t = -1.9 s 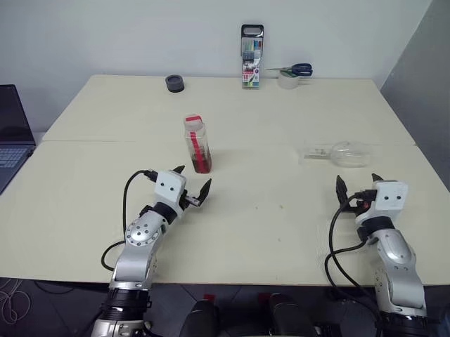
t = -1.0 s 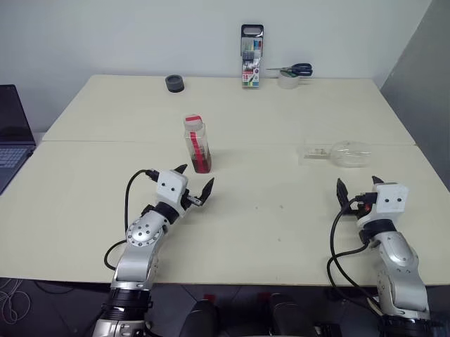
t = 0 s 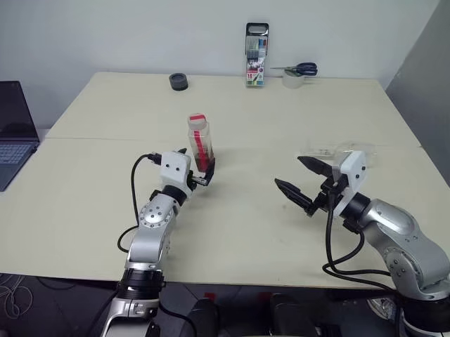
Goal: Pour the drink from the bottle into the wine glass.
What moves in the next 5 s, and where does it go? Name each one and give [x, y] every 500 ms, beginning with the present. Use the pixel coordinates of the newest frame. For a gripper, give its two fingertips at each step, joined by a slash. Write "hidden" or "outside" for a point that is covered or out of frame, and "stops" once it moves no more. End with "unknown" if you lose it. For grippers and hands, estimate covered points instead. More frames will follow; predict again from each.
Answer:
clear bottle with red stripe: [201, 145] [200, 145] [200, 145] [200, 145] [200, 145] [202, 145] [217, 154] [243, 168] [257, 174] [268, 180] [270, 180]
white bottle cap with red stripe: [197, 120] [196, 120] [195, 120] [195, 120] [195, 120] [200, 121] [217, 132] [245, 146] [260, 153] [271, 158] [274, 159]
left gripper: [186, 148]/[214, 158] [188, 141]/[217, 148] [191, 132]/[221, 139] [189, 127]/[220, 133] [188, 125]/[219, 131] [191, 128]/[214, 131] [213, 138]/[230, 143] [250, 152]/[259, 162] [268, 159]/[274, 172] [280, 165]/[284, 180] [283, 166]/[288, 181]
right gripper: [274, 179]/[297, 157] [272, 180]/[294, 158] [269, 181]/[290, 159] [263, 181]/[282, 155] [261, 183]/[279, 156] [261, 184]/[279, 158] [264, 183]/[284, 157] [268, 180]/[292, 153] [270, 171]/[297, 144] [258, 158]/[288, 135] [252, 167]/[276, 146]

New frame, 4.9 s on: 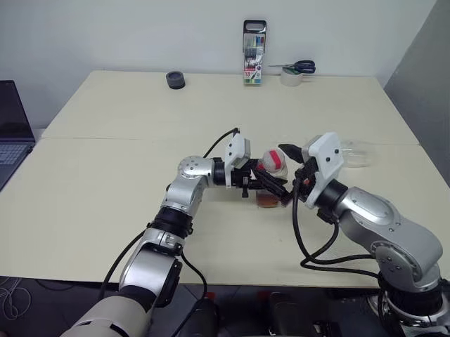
clear bottle with red stripe: [270, 180] [270, 180] [271, 180] [273, 172] [273, 171] [273, 171] [272, 171] [272, 171] [272, 172] stops
white bottle cap with red stripe: [274, 159] [274, 159] [275, 159] [277, 149] [278, 148] [277, 148] [277, 148] [276, 147] [277, 149] stops
left gripper: [283, 166]/[288, 181] [283, 166]/[287, 182] [285, 166]/[289, 182] [286, 157]/[290, 172] [286, 156]/[290, 170] [286, 156]/[290, 170] [286, 156]/[290, 170] [285, 156]/[290, 171] [285, 158]/[289, 173] [285, 159]/[288, 174] [284, 161]/[288, 176]
right gripper: [252, 168]/[278, 145] [254, 166]/[269, 146] [258, 165]/[265, 147] [262, 155]/[283, 138] [260, 147]/[286, 133] [259, 149]/[287, 133] [258, 153]/[287, 135] [258, 157]/[288, 137] [260, 151]/[288, 132] [262, 150]/[285, 129] [264, 150]/[282, 127]

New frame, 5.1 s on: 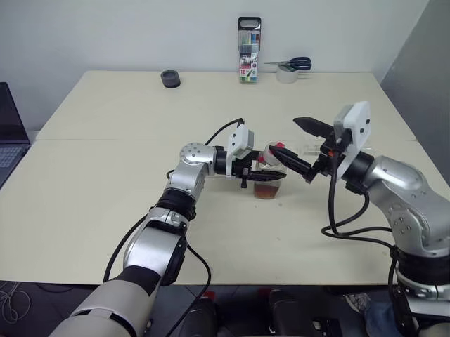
right gripper: [269, 146]/[292, 119] [264, 148]/[292, 122] [263, 150]/[293, 125] [272, 154]/[301, 131] [274, 162]/[302, 138] [270, 158]/[298, 134] [266, 154]/[295, 131] [264, 154]/[292, 131] [262, 157]/[289, 134] [261, 160]/[285, 138] [263, 155]/[278, 142]

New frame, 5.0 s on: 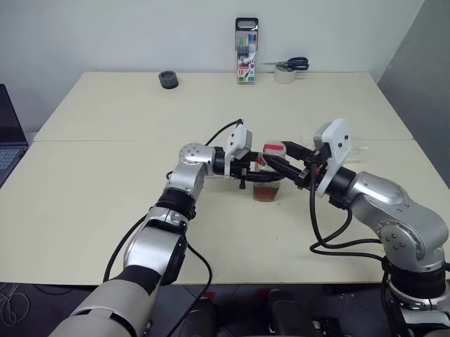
clear bottle with red stripe: [269, 174] [267, 175] [237, 161] [221, 157] [186, 142] [156, 139] [154, 141] stops
white bottle cap with red stripe: [274, 150] [291, 137] [313, 190] [319, 208] hidden hidden hidden hidden hidden hidden hidden
left gripper: [282, 161]/[285, 176] [280, 162]/[284, 177] [247, 146]/[252, 158] [227, 140]/[236, 151] [182, 124]/[199, 130] [148, 122]/[167, 125] [144, 128]/[171, 132] [141, 136]/[173, 141] [144, 144]/[175, 149] [147, 157]/[176, 162] [153, 178]/[179, 184]
right gripper: [263, 155]/[278, 142] [279, 142]/[296, 129] [303, 192]/[319, 185] [306, 215]/[328, 204] [261, 185]/[282, 161] [223, 189]/[240, 161] [218, 187]/[236, 159] [215, 187]/[233, 159] [217, 189]/[235, 162] [227, 195]/[246, 169] [255, 203]/[276, 180]

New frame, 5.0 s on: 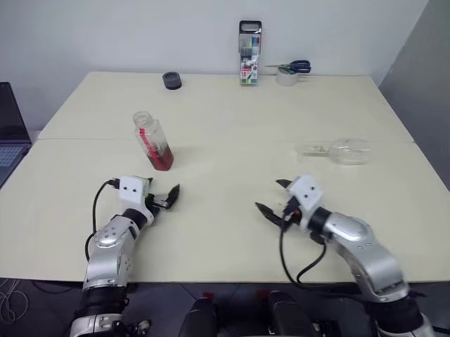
clear bottle with red stripe: [153, 142] [153, 142] [147, 143] [144, 145] stops
clear wine glass: [337, 151] [337, 151] [332, 149] [328, 148] [321, 148] [306, 147] [291, 146] [249, 147] [225, 149] stops
left gripper: [153, 178]/[179, 184] [212, 165]/[227, 189] [228, 172]/[235, 202] [229, 174]/[233, 205] [223, 172]/[229, 203] [213, 175]/[223, 204] [204, 178]/[216, 204] [184, 171]/[202, 195] [166, 165]/[187, 186] [163, 159]/[184, 180] [164, 152]/[187, 174]
right gripper: [255, 203]/[276, 180] [294, 153]/[307, 145] [309, 152]/[313, 140] [312, 156]/[312, 140] [306, 153]/[307, 143] [292, 154]/[296, 147] [278, 155]/[285, 152] [240, 159]/[248, 157] [219, 163]/[227, 160] [216, 169]/[231, 159] [220, 176]/[239, 159]

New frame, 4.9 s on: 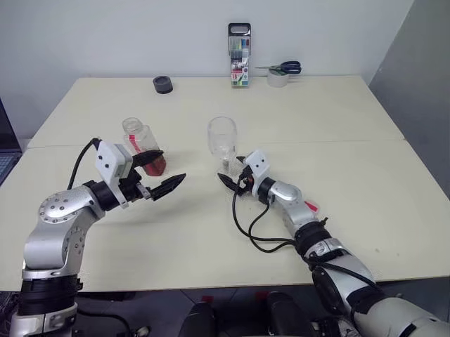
clear bottle with red stripe: [144, 147] [144, 147] [146, 147] [152, 145] [154, 144] [154, 144] [154, 144] [154, 144] [170, 123] [190, 104] [199, 100]
clear wine glass: [224, 150] [224, 150] [225, 150] [231, 149] stops
left gripper: [164, 152]/[186, 173] [167, 155]/[191, 174] [162, 174]/[188, 185] [142, 171]/[170, 177] [135, 164]/[164, 170] [139, 154]/[167, 162] [141, 144]/[169, 151] [144, 138]/[167, 144] [167, 117]/[185, 125] [194, 92]/[205, 107] [205, 87]/[210, 105]
right gripper: [217, 173]/[236, 157] [232, 187]/[248, 166] [247, 206]/[259, 180] [234, 215]/[246, 183] [227, 221]/[239, 186] [227, 218]/[239, 183] [227, 215]/[240, 180] [226, 208]/[239, 174] [236, 184]/[255, 155] [243, 161]/[267, 138] [245, 154]/[271, 133]

